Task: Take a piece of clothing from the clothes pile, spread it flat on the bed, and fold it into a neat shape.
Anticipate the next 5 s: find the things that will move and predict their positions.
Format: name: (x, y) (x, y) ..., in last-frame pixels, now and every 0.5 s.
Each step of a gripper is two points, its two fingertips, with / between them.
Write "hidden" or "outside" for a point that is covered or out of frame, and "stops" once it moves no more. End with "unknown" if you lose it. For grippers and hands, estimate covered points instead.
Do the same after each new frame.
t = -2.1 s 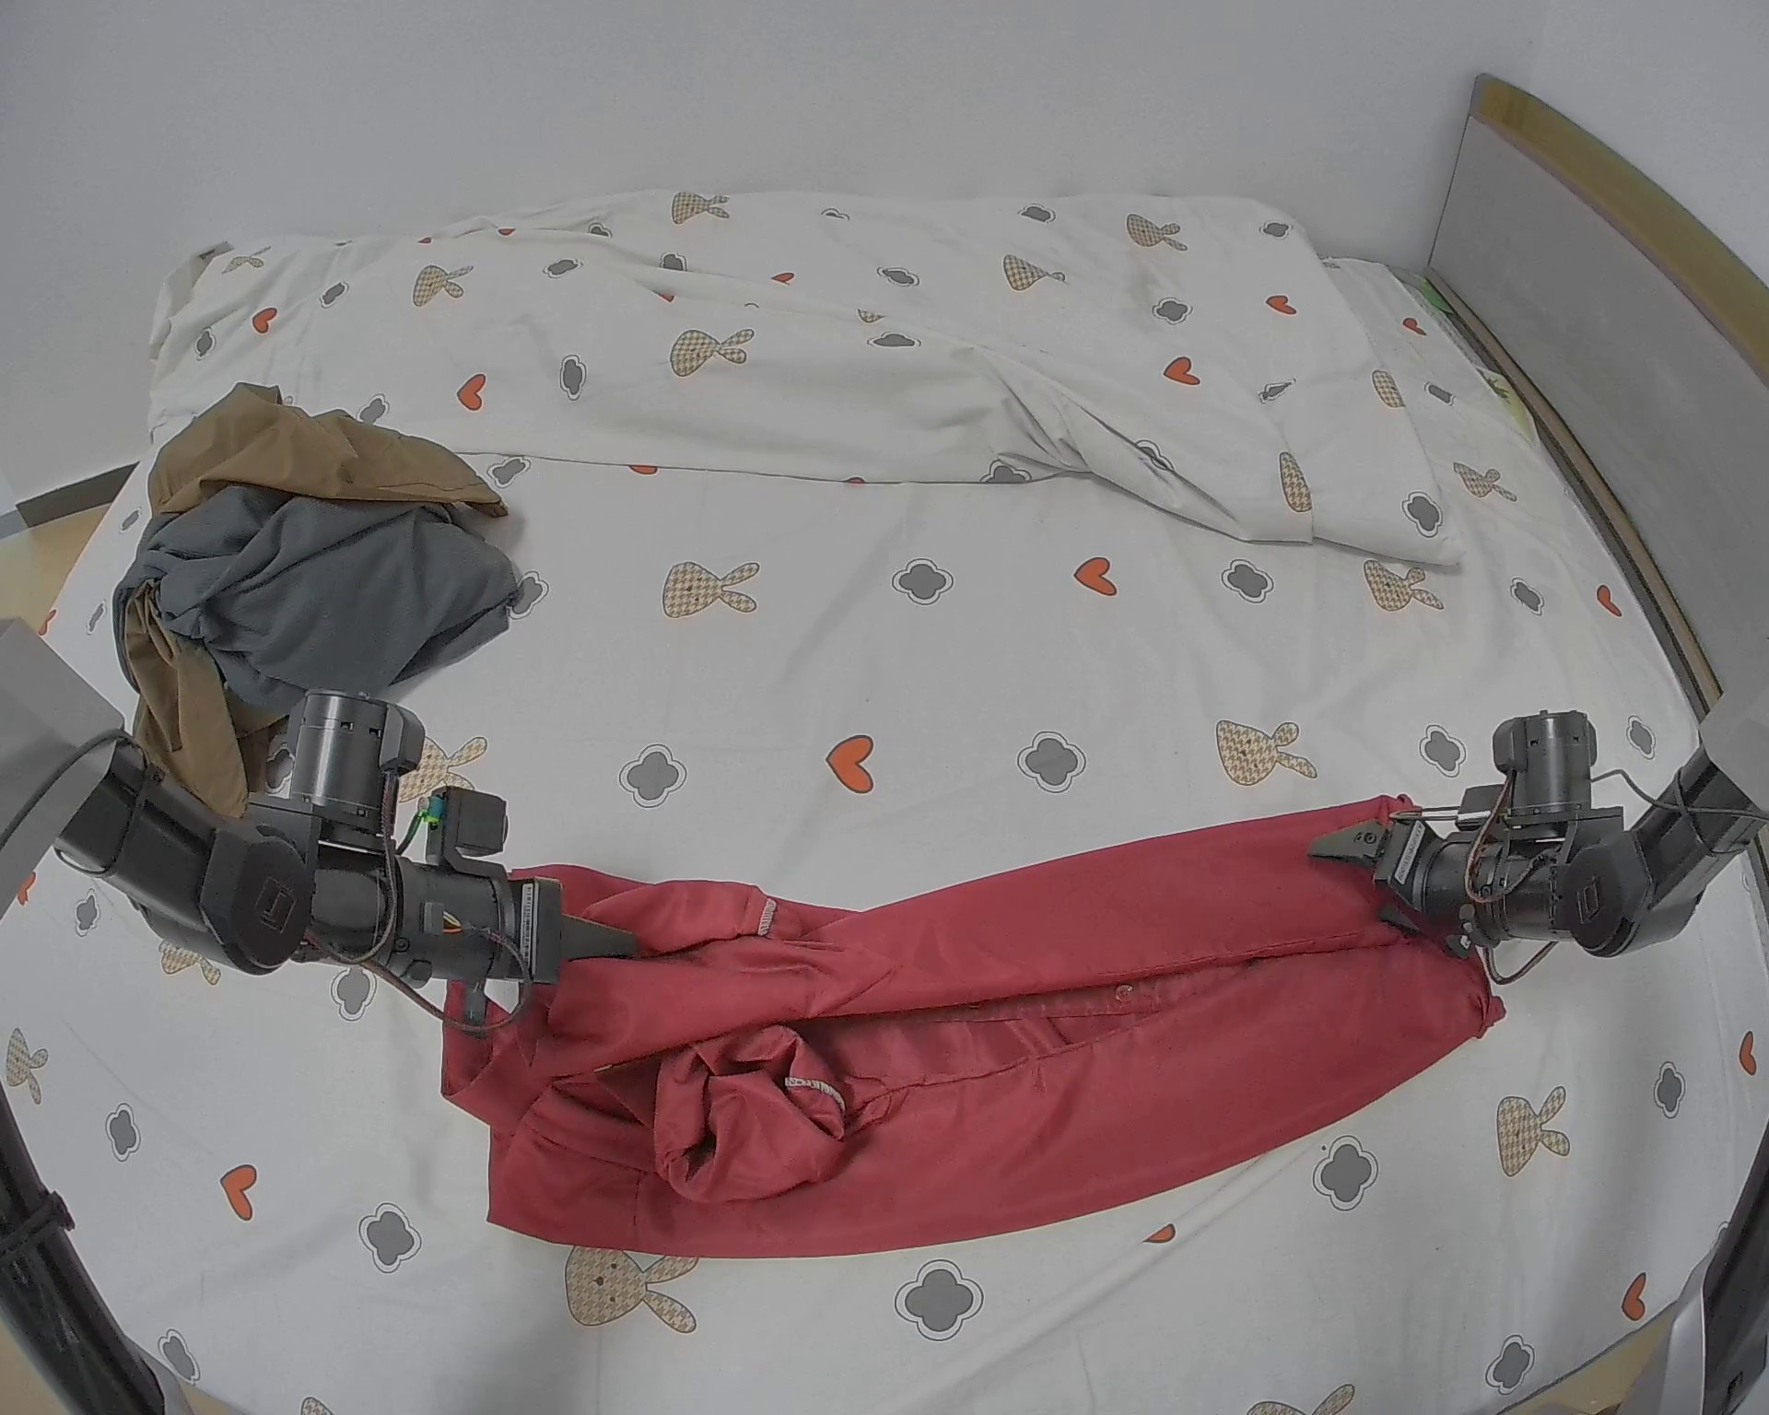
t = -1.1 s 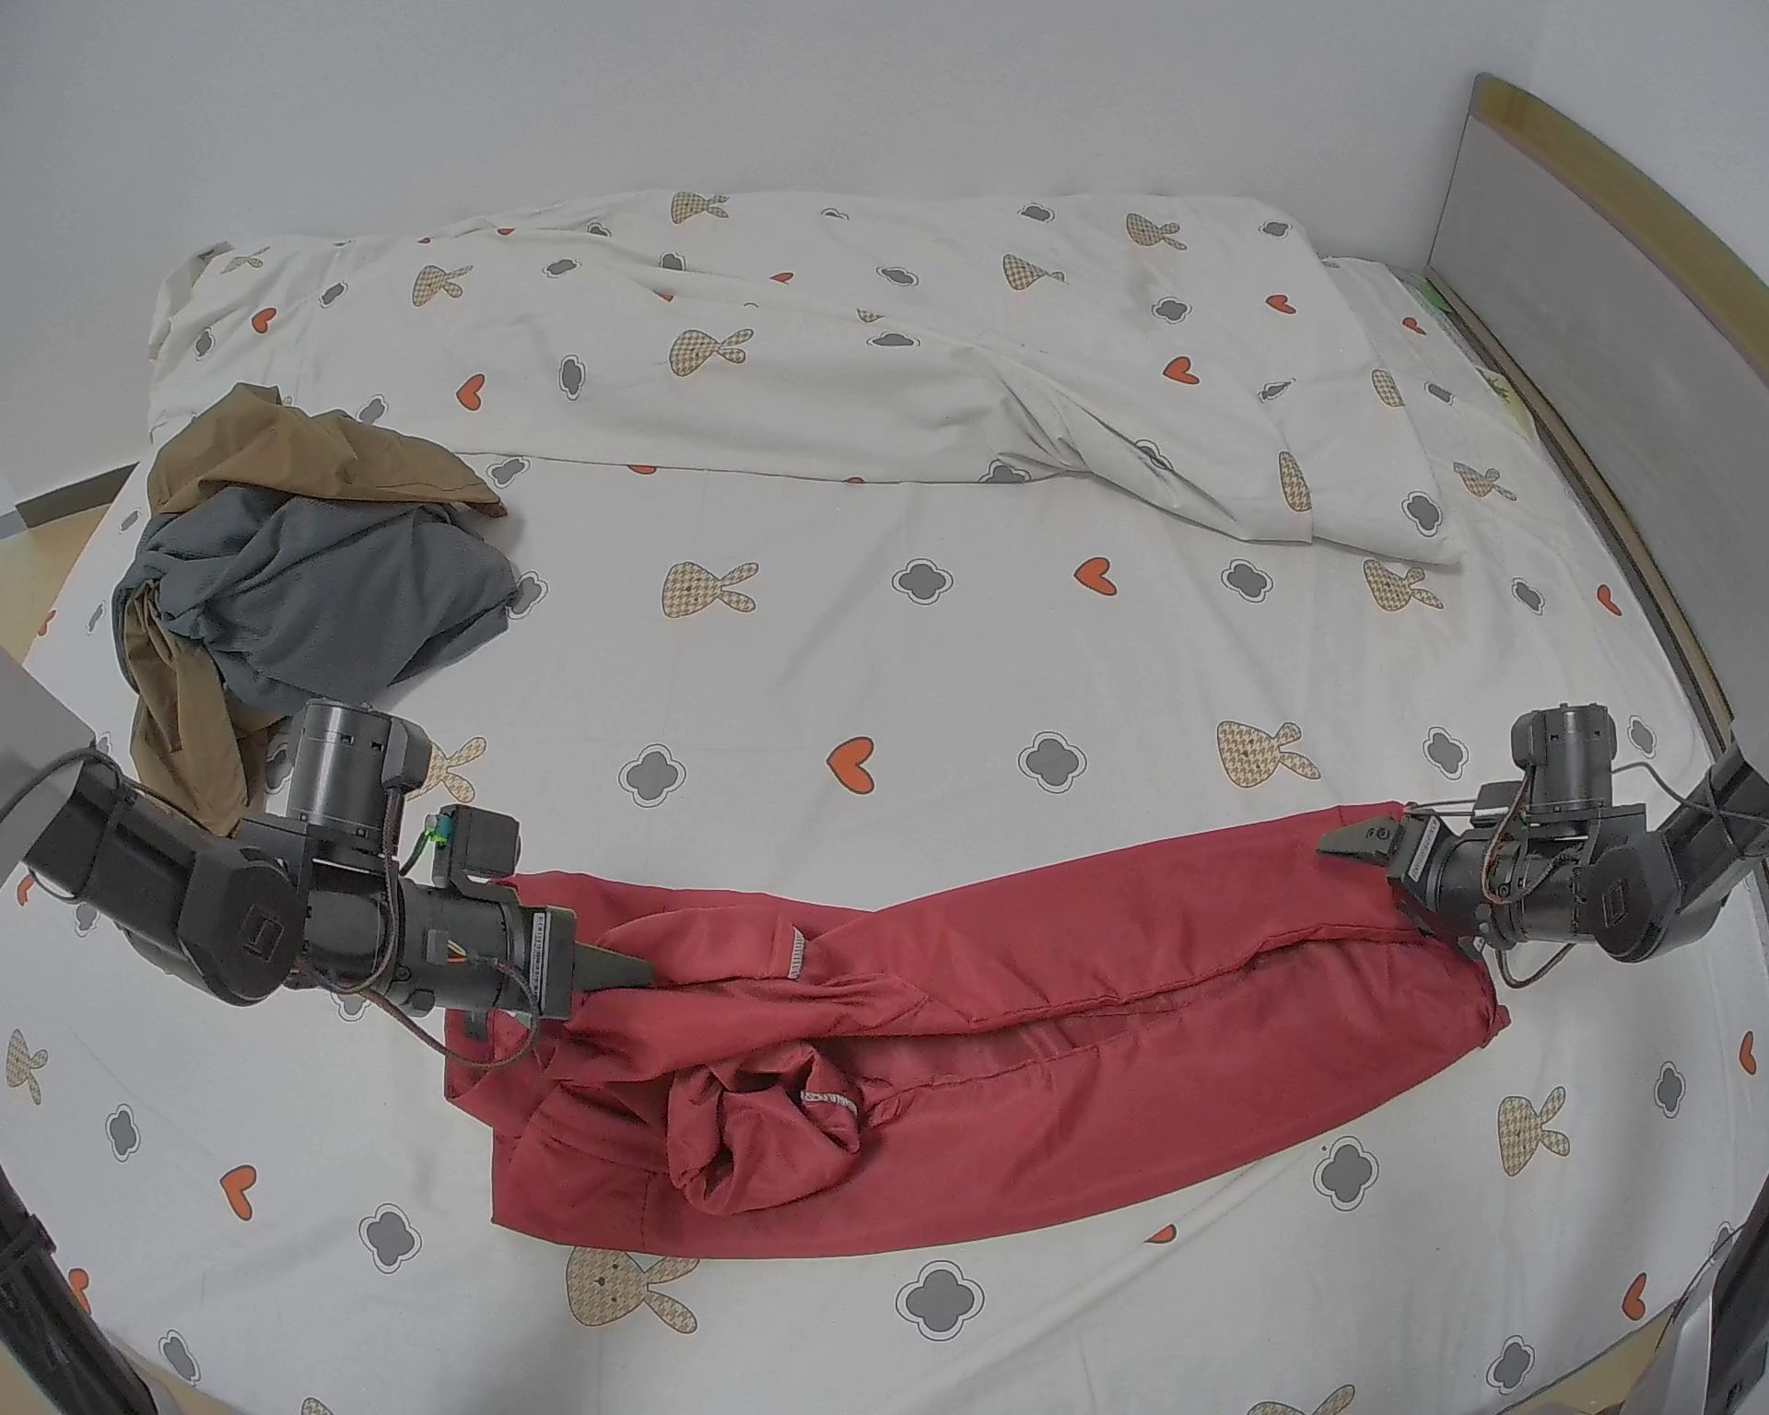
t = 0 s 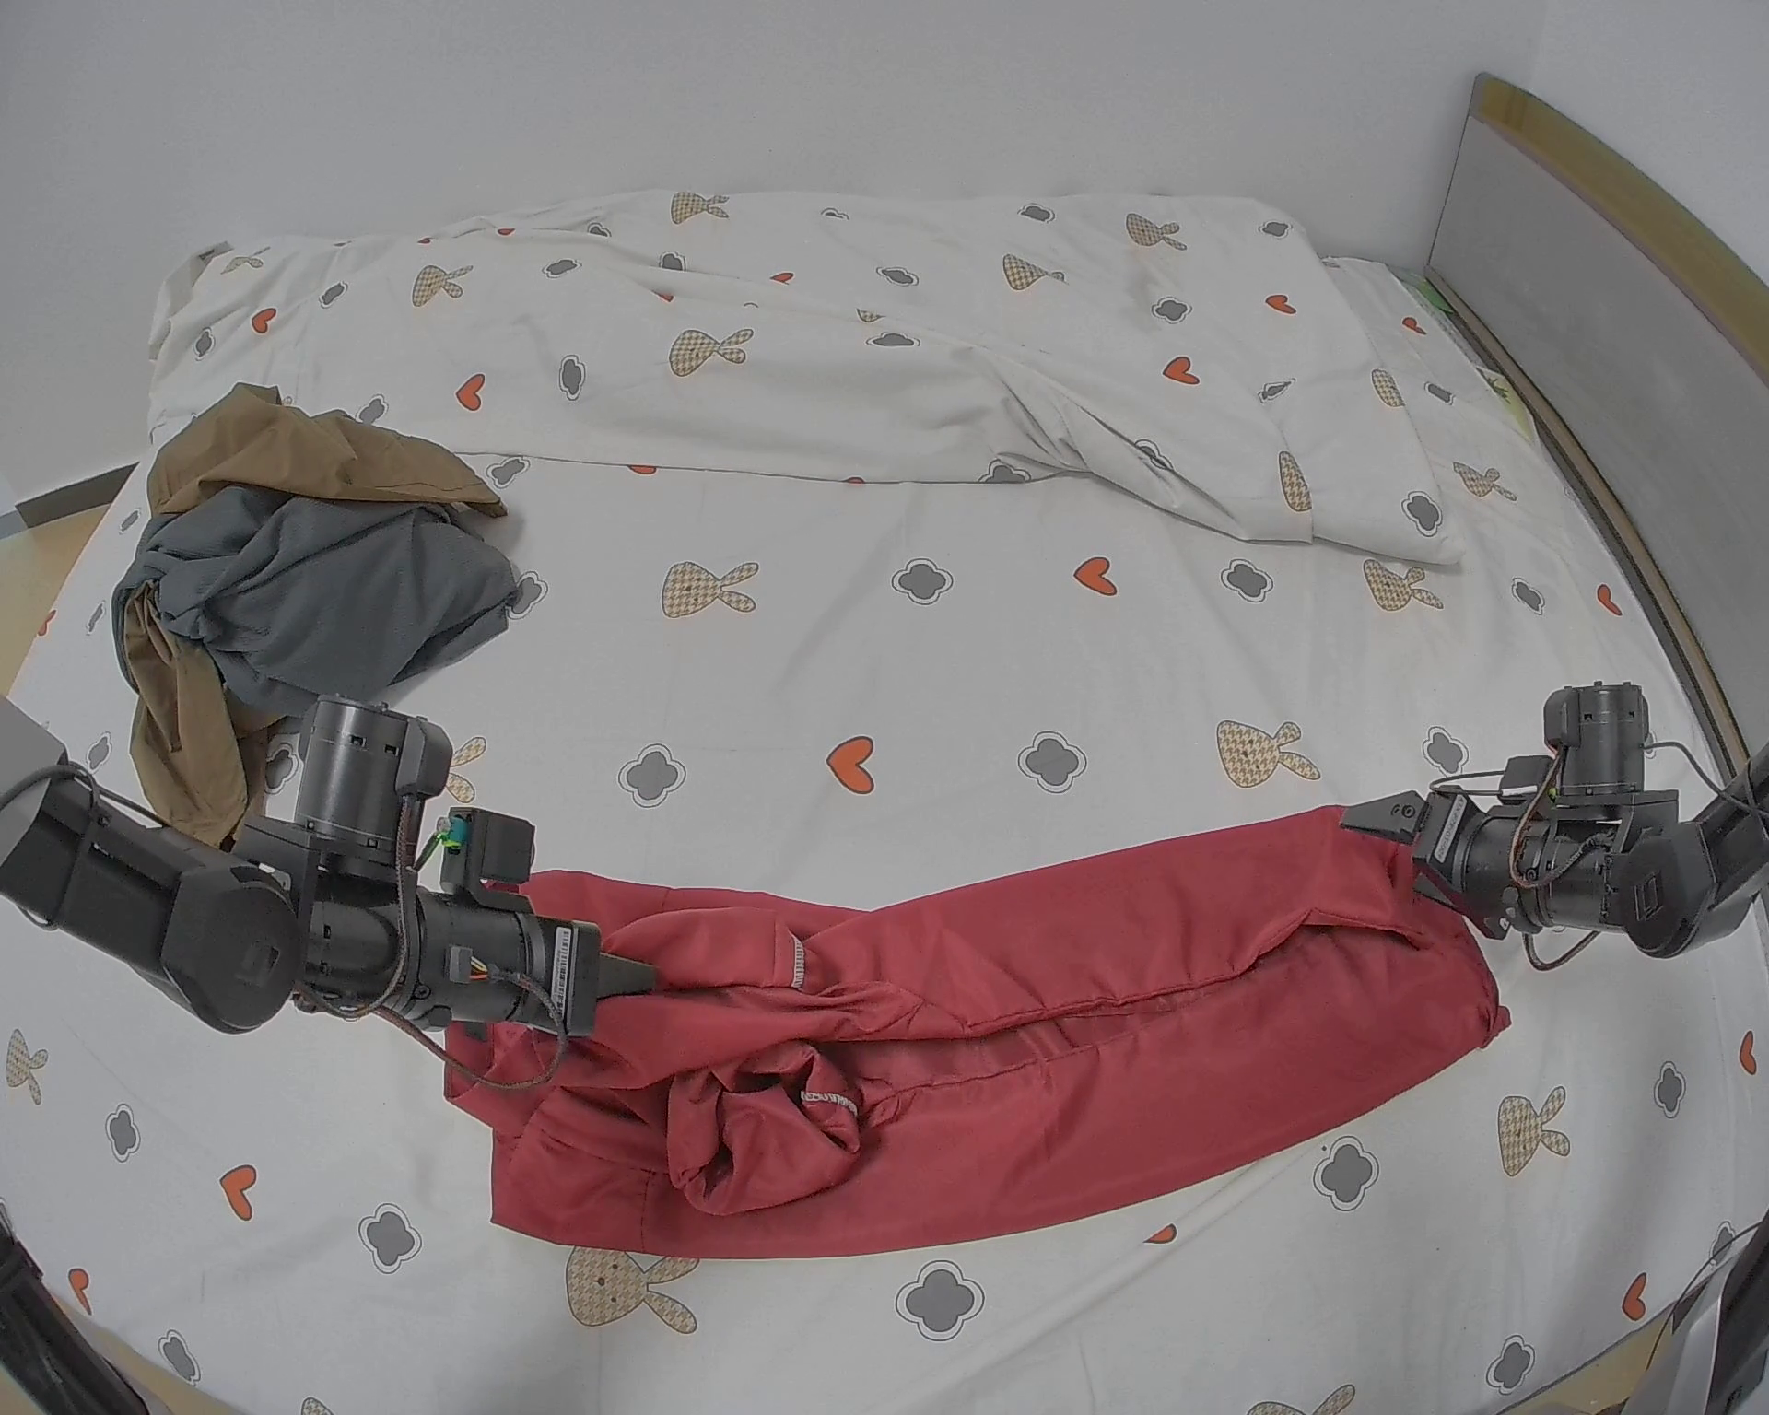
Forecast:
robot's left gripper: (650, 967)/(657, 969) (651, 971)/(659, 972) (648, 972)/(655, 973) (643, 967)/(650, 968) (582, 978)/(695, 998) (586, 924)/(682, 944) (669, 982)/(764, 1006) (691, 1082)/(789, 1111) (658, 1023)/(763, 1051) (474, 855)/(576, 872) (380, 819)/(479, 810)
robot's right gripper: (1347, 813)/(1419, 881) (1293, 799)/(1366, 874) (1279, 850)/(1353, 919) (1319, 822)/(1390, 897) (1306, 794)/(1379, 872) (1307, 788)/(1381, 866) (1305, 791)/(1378, 868) (1307, 791)/(1380, 868) (1367, 781)/(1441, 847) (1396, 867)/(1461, 901) (1441, 874)/(1500, 896)

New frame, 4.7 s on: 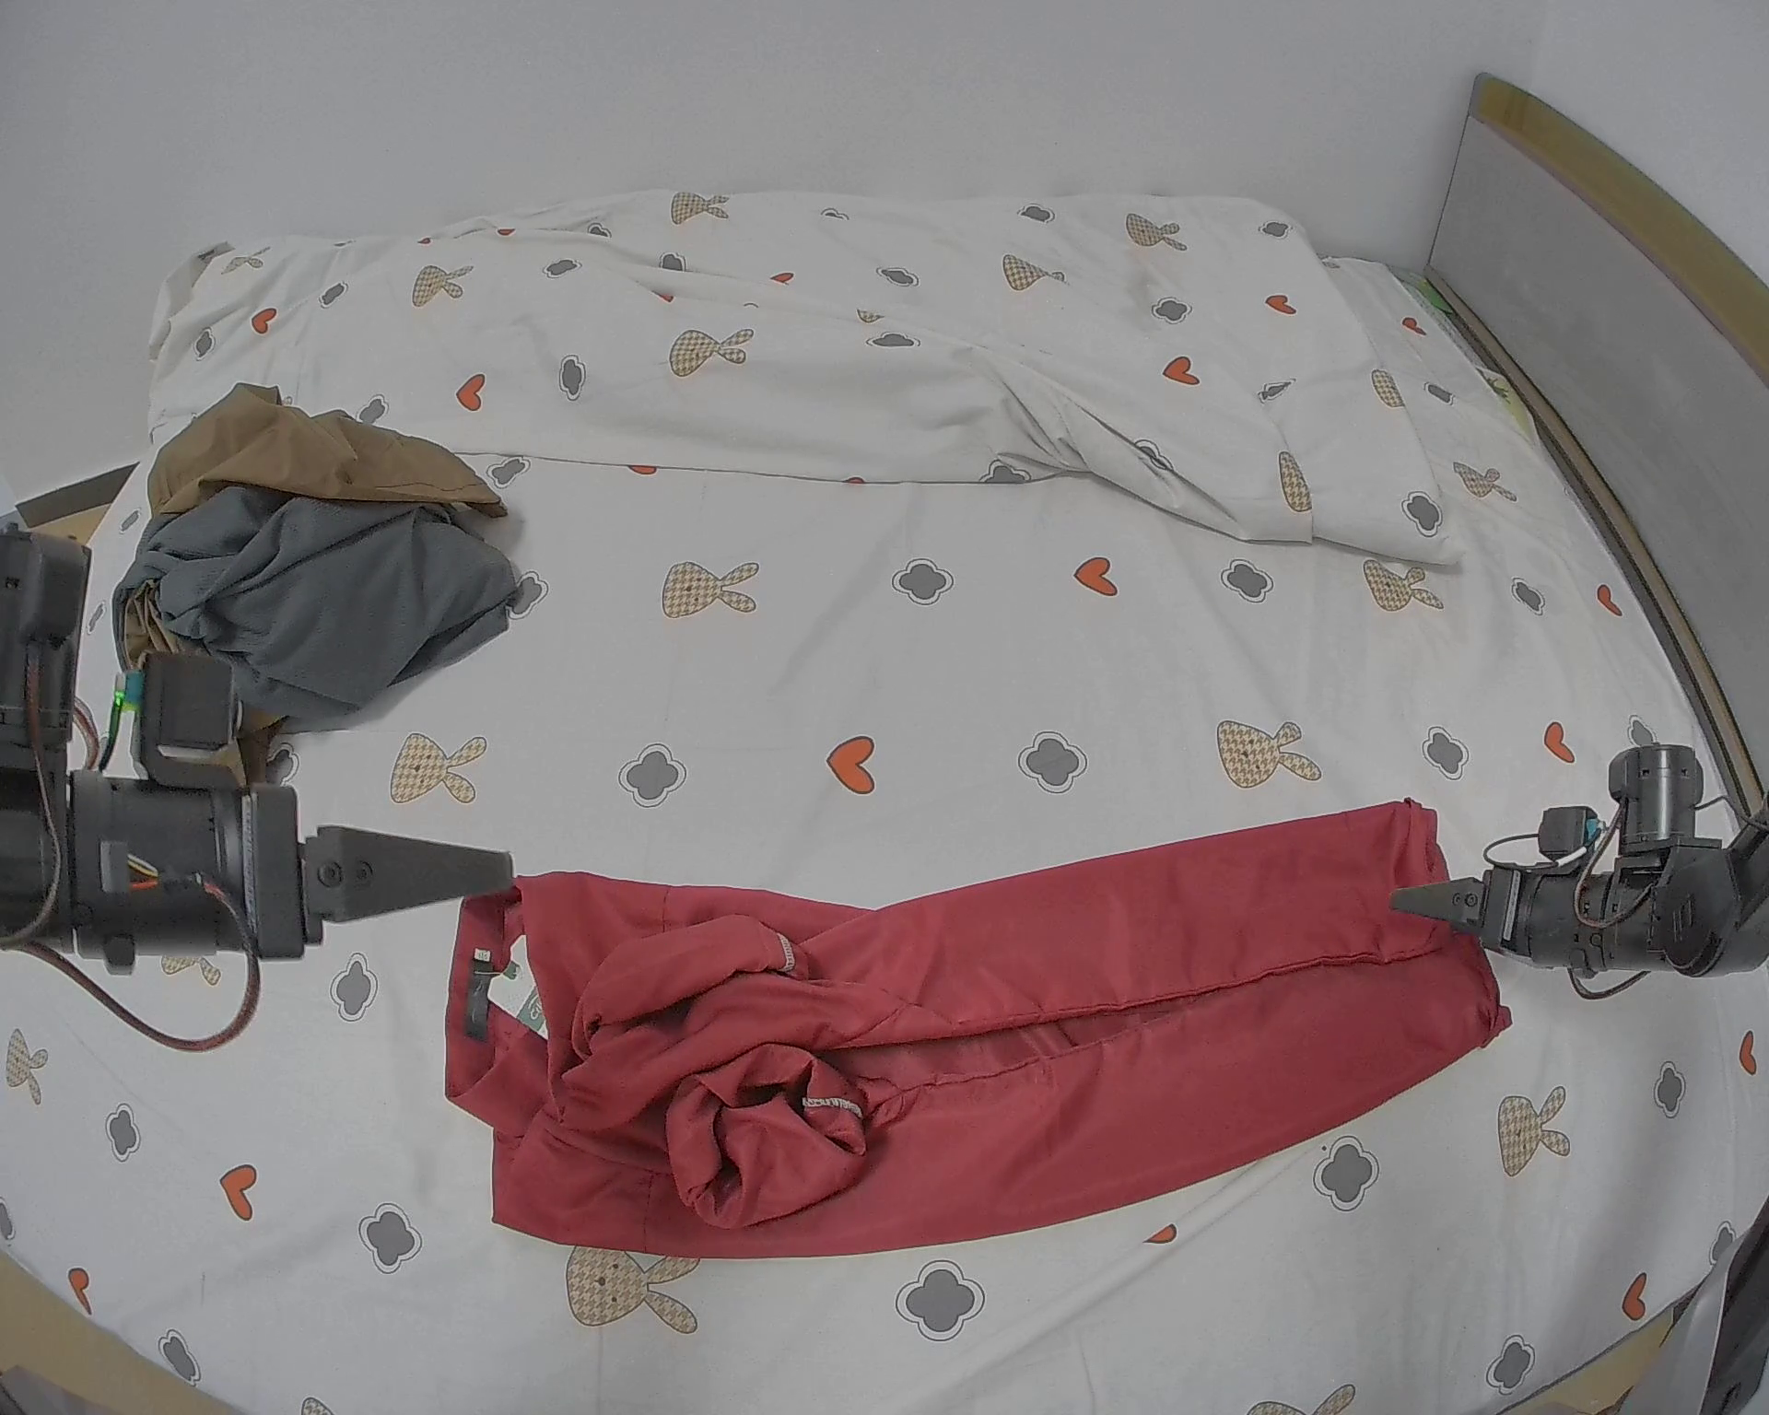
red shirt: (948, 1045) (948, 1045) (948, 1045) (948, 1045) (948, 1045) (951, 1043) (954, 1041) (956, 1039) (1006, 1035) (1059, 1030) (1059, 1028)
robot's left gripper: (405, 855)/(506, 855) (382, 827)/(482, 819) (388, 844)/(488, 841) (409, 857)/(510, 863) (415, 868)/(517, 877) (417, 871)/(518, 880) (419, 874)/(521, 885) (422, 878)/(524, 889) (433, 886)/(537, 899) (440, 892)/(544, 905) (446, 896)/(552, 908)
robot's right gripper: (1400, 895)/(1461, 919) (1441, 871)/(1499, 891) (1401, 875)/(1443, 896) (1414, 858)/(1434, 893) (1407, 878)/(1433, 913) (1369, 910)/(1405, 934) (1396, 904)/(1400, 911) (1411, 892)/(1414, 894) (1460, 893)/(1464, 895) (1542, 894)/(1547, 895) (1445, 860)/(1450, 862)

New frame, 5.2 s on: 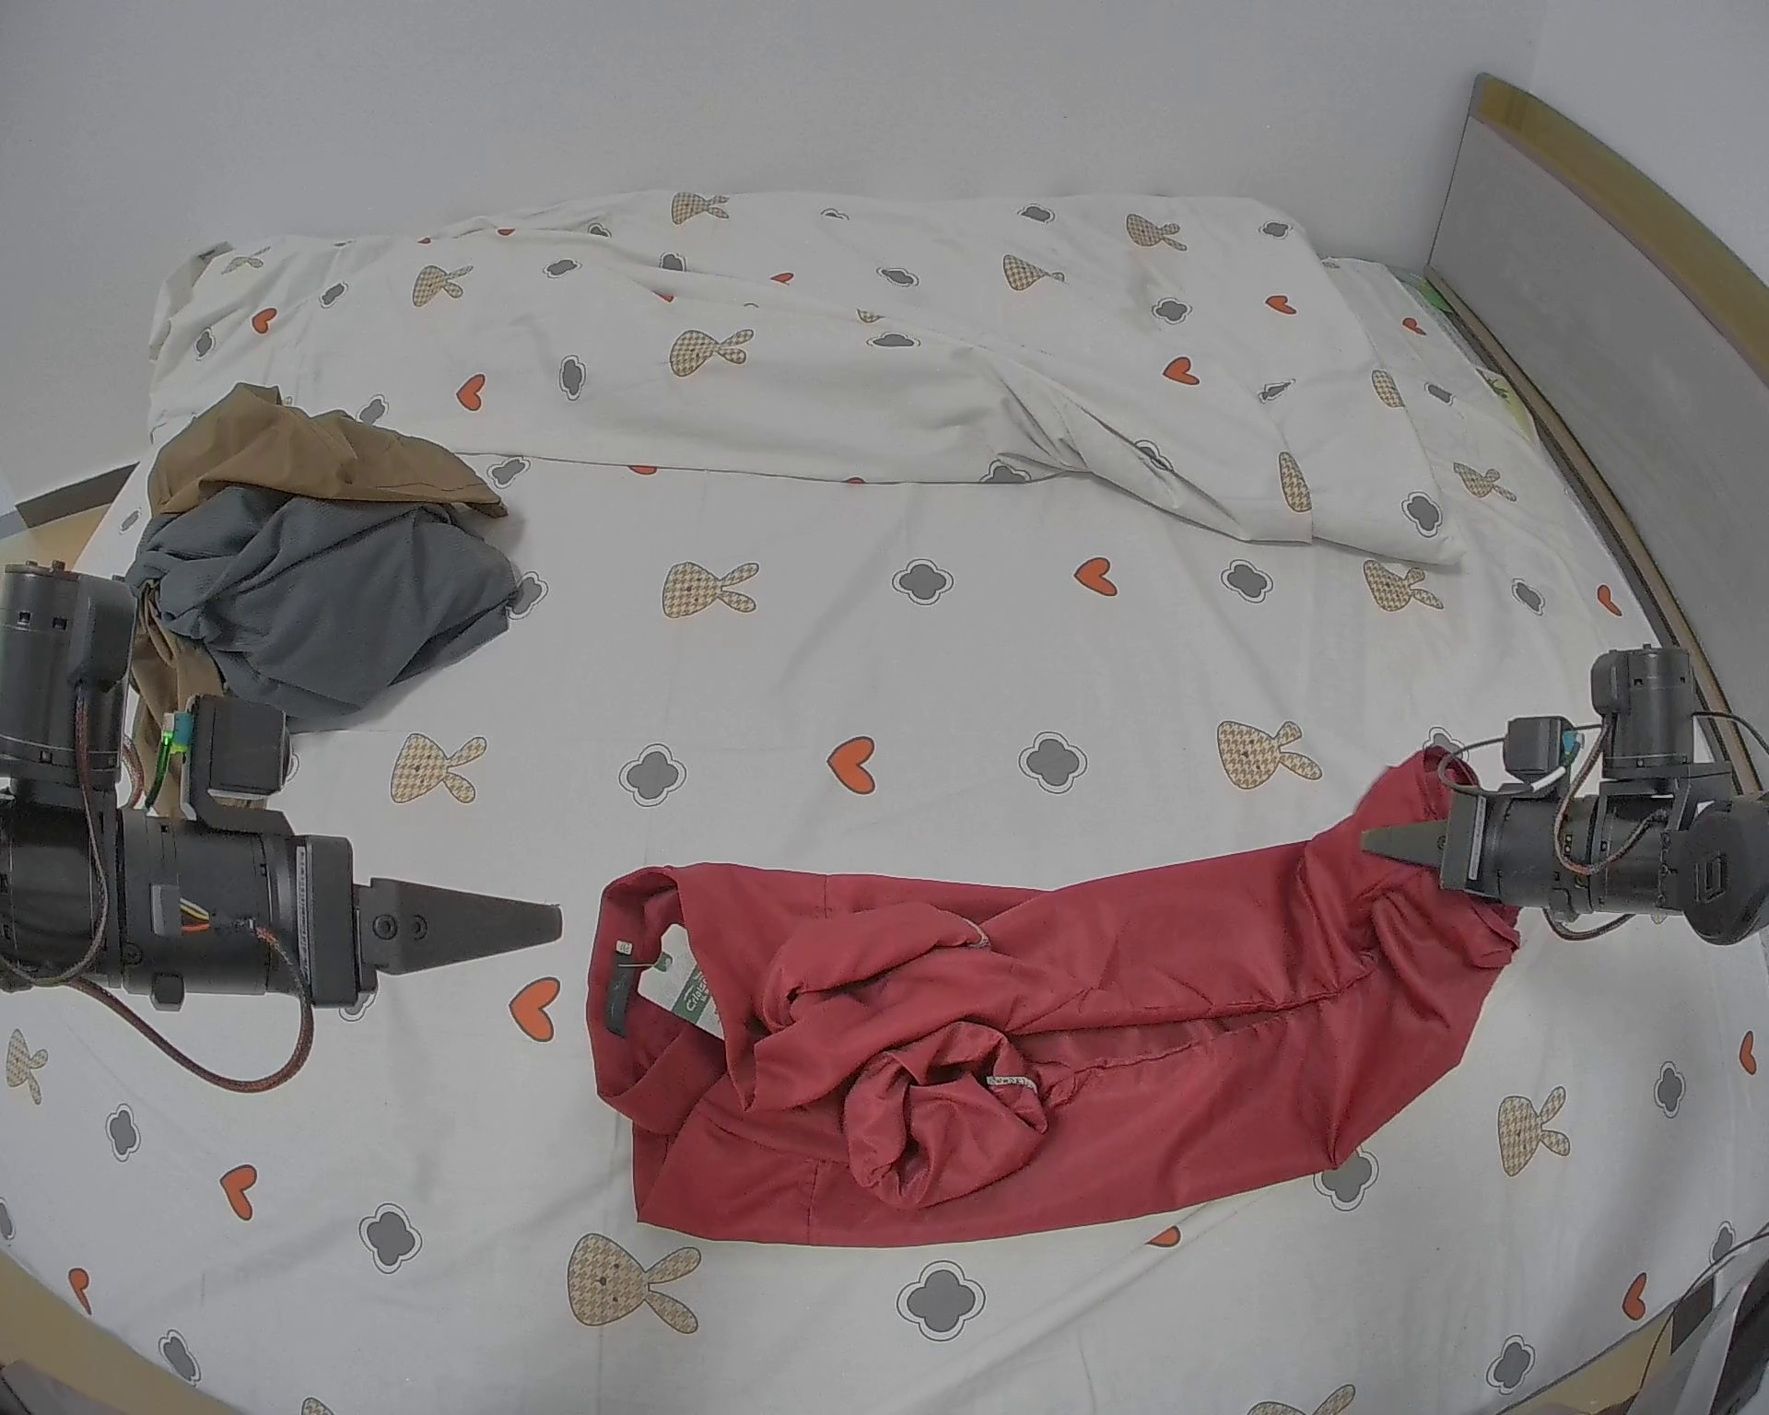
red shirt: (1045, 1028) (1017, 1025) (997, 1028) (964, 1035) (932, 1043) (920, 1048) stops
robot's left gripper: (449, 899)/(555, 910) (472, 919)/(581, 929) (503, 956)/(614, 976) (510, 966)/(621, 988) (510, 965)/(621, 987) (510, 967)/(621, 990) (512, 970)/(624, 993) (594, 1011)/(711, 1033) (655, 1046)/(764, 1055) (685, 1041)/(795, 1046) (727, 1033)/(733, 1033)
robot's right gripper: (1374, 834)/(1379, 836) (1268, 831)/(1274, 833) (1206, 838)/(1214, 839) (1073, 840)/(1084, 841) (938, 872)/(951, 873) (789, 897)/(869, 900) (665, 825)/(856, 872) (955, 814)/(1106, 874) (1281, 731)/(1365, 829) (1322, 711)/(1397, 814) (1320, 712)/(1396, 816)

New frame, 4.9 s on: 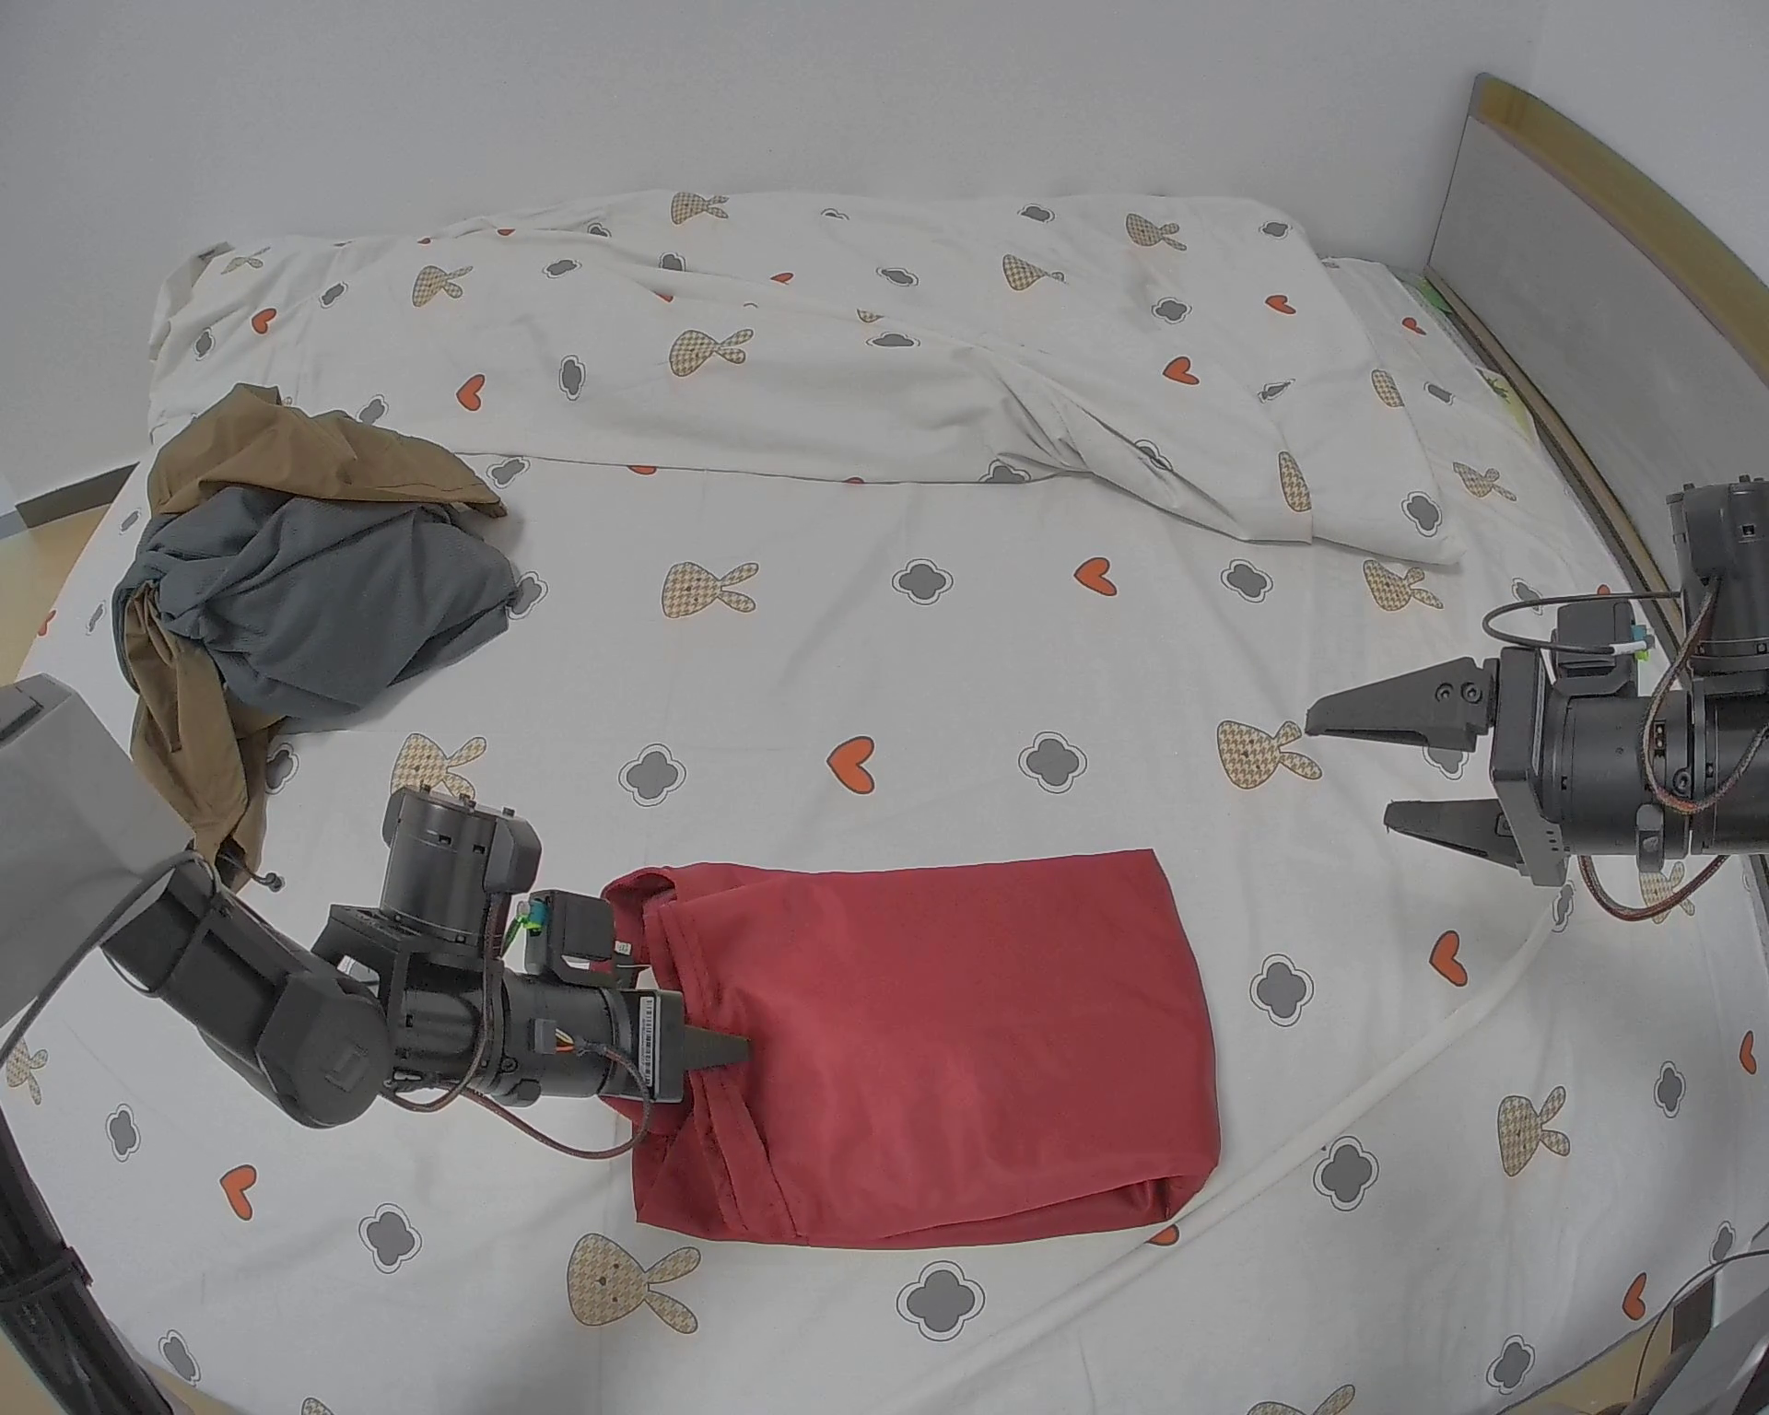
robot's left gripper: (740, 1039)/(748, 1040) (674, 977)/(680, 977) (630, 960)/(636, 959) (644, 1013)/(650, 1013) (595, 1001)/(702, 1000) (523, 957)/(632, 945) (496, 943)/(593, 915) (487, 938)/(584, 910) (491, 948)/(587, 923) (498, 958)/(596, 933) (499, 959)/(596, 934)
robot's right gripper: (1321, 712)/(1397, 815) (1311, 695)/(1383, 797) (1294, 732)/(1370, 828) (1285, 754)/(1363, 846) (1279, 760)/(1358, 851) (1247, 824)/(1332, 902) (1155, 975)/(1222, 989) (1082, 1015)/(1153, 1027) (1030, 1019)/(1096, 1040) (1042, 1028)/(1052, 1031) (1119, 1009)/(1123, 1011)

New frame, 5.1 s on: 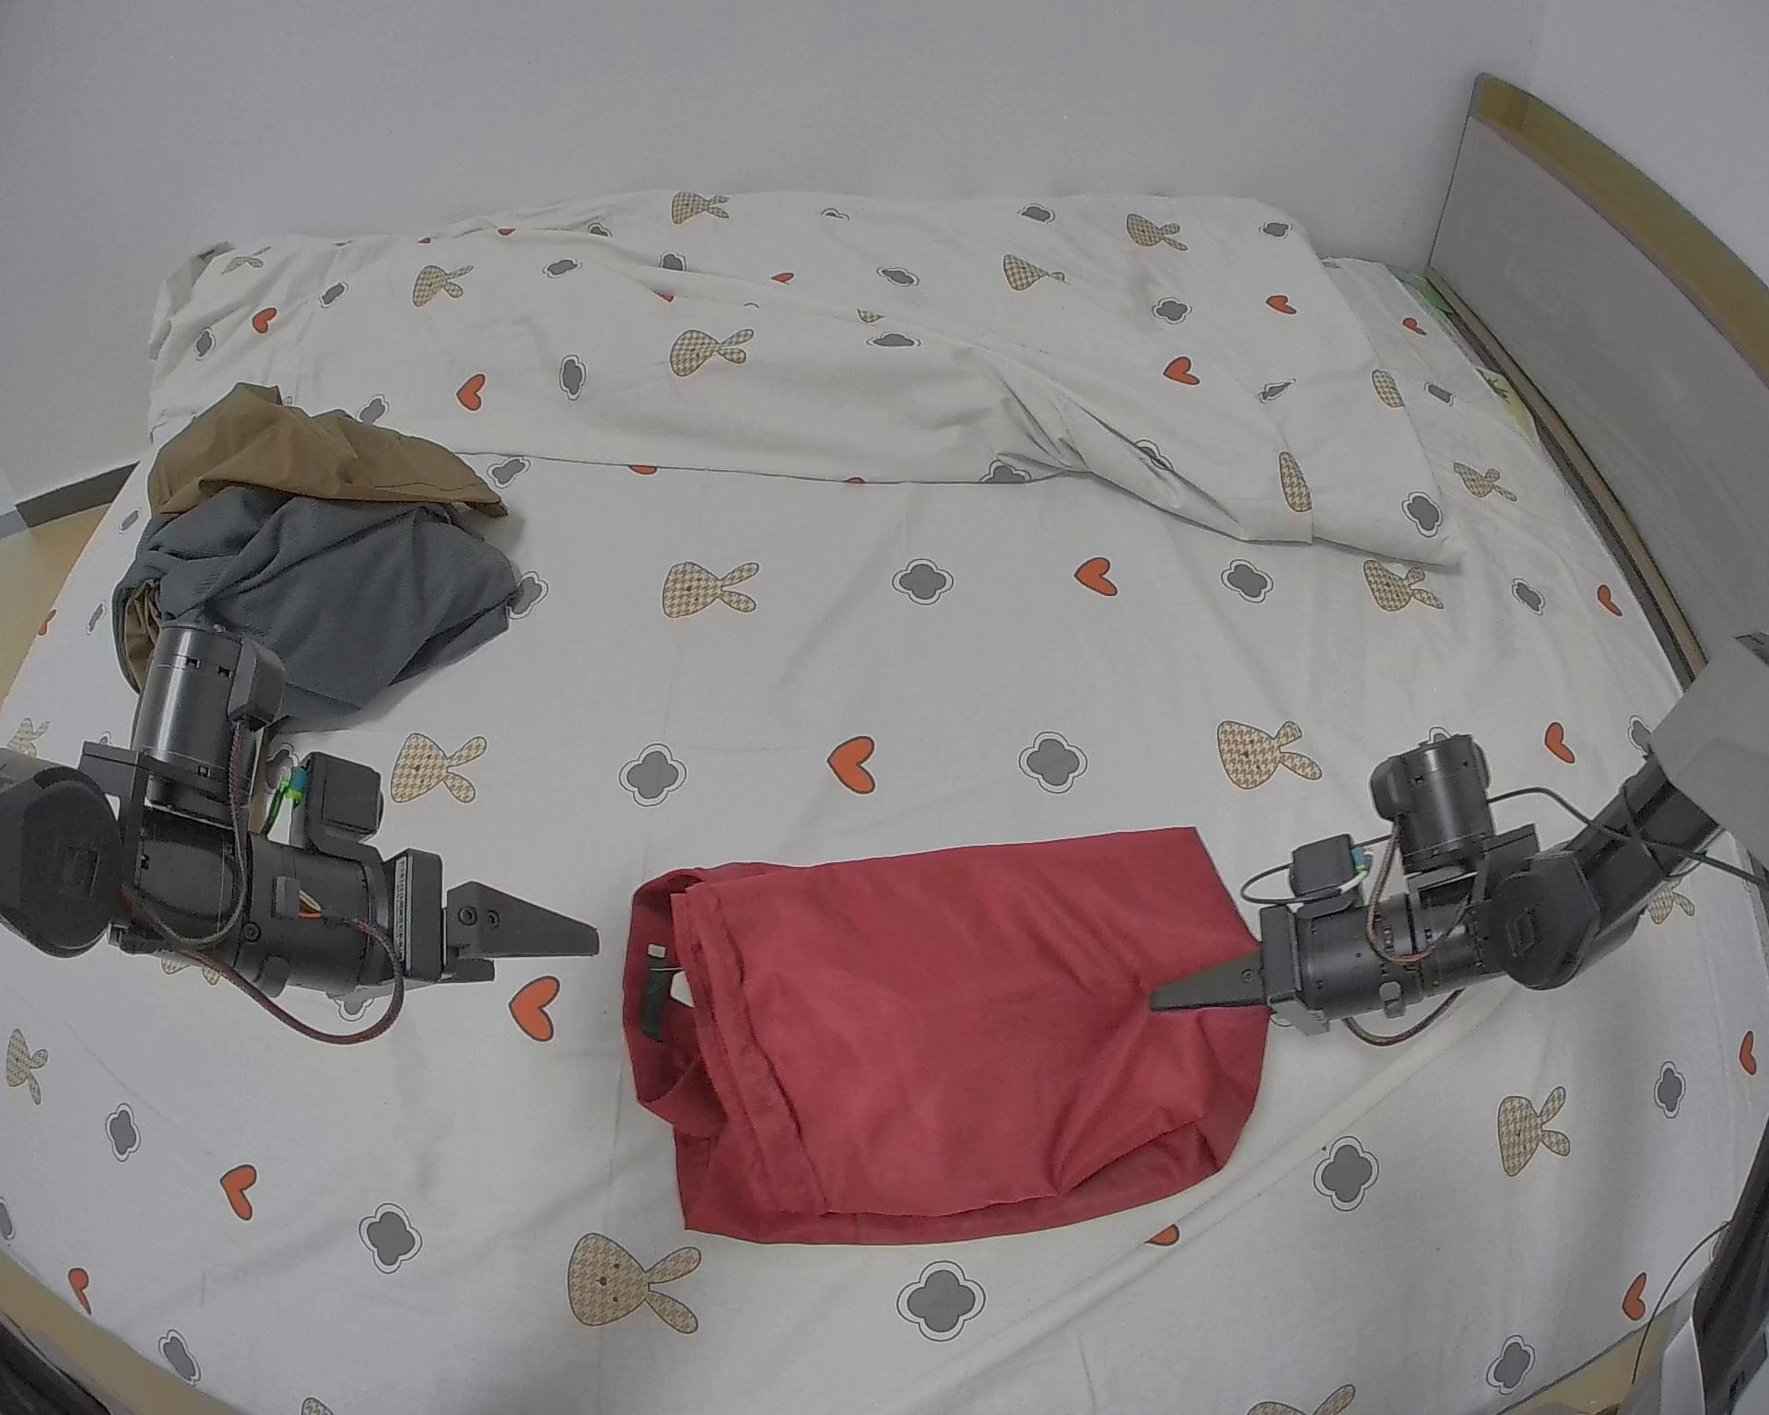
red shirt: (948, 1039) (996, 1025) (1055, 1013) (1127, 1002) (1191, 957) (1252, 904) (1287, 890) (1335, 880) (1368, 877) stops
robot's left gripper: (499, 960)/(597, 935) (507, 968)/(605, 945) (511, 968)/(609, 945) (519, 977)/(617, 953) (527, 985)/(626, 963) (530, 988)/(629, 967) (536, 994)/(635, 973) (538, 998)/(638, 978) (541, 1003)/(640, 982) stops
robot's right gripper: (1153, 994)/(1157, 997) (1195, 969)/(1199, 971) (1281, 954)/(1286, 956) (1348, 939)/(1354, 941) (1399, 917)/(1405, 917) (1452, 894)/(1459, 894) (1471, 853)/(1477, 853) (1526, 833)/(1532, 833) (1532, 831)/(1578, 834) (1505, 738)/(1584, 766) (1310, 791)/(1383, 840)

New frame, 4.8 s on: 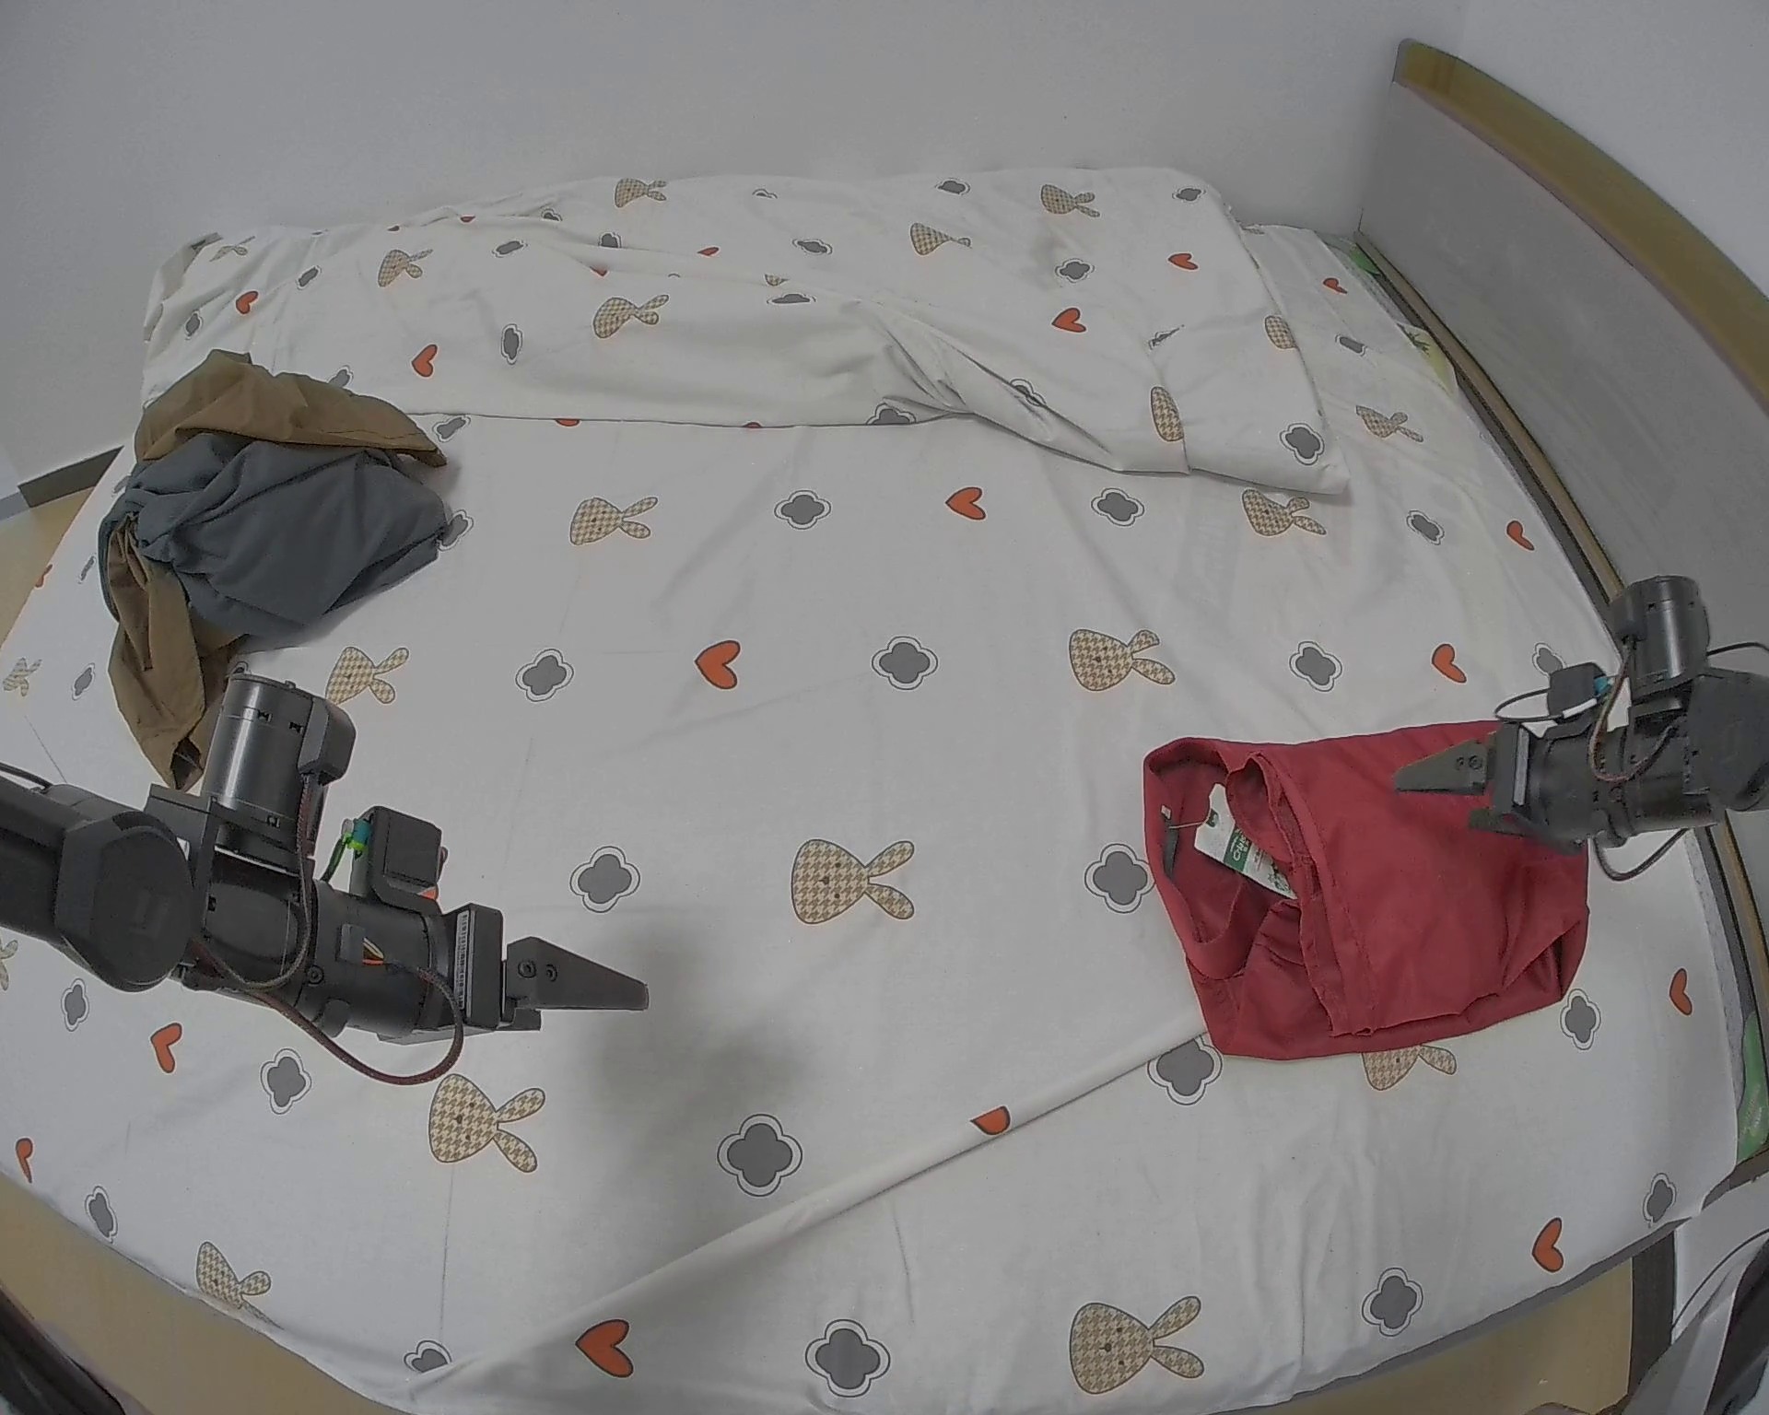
robot's left gripper: (545, 1009)/(646, 989) (546, 1010)/(646, 990) (545, 1009)/(646, 990) (501, 973)/(614, 958) (374, 902)/(513, 901) (199, 961)/(341, 993) (107, 1160)/(235, 1190) (59, 1183)/(179, 1218) (16, 1178)/(132, 1203) (85, 1187)/(212, 1261) (85, 1187)/(211, 1261)
robot's right gripper: (1402, 776)/(1477, 816) (1227, 818)/(1296, 872) (1328, 725)/(1392, 781) (1459, 778)/(1519, 820) (1566, 893)/(1616, 897) (1609, 1078)/(1663, 1030) (1569, 1283)/(1650, 1173) (1604, 1240)/(1705, 1139) (1620, 1216)/(1725, 1129) (1627, 1212)/(1716, 1139) (1615, 1339)/(1677, 1200)

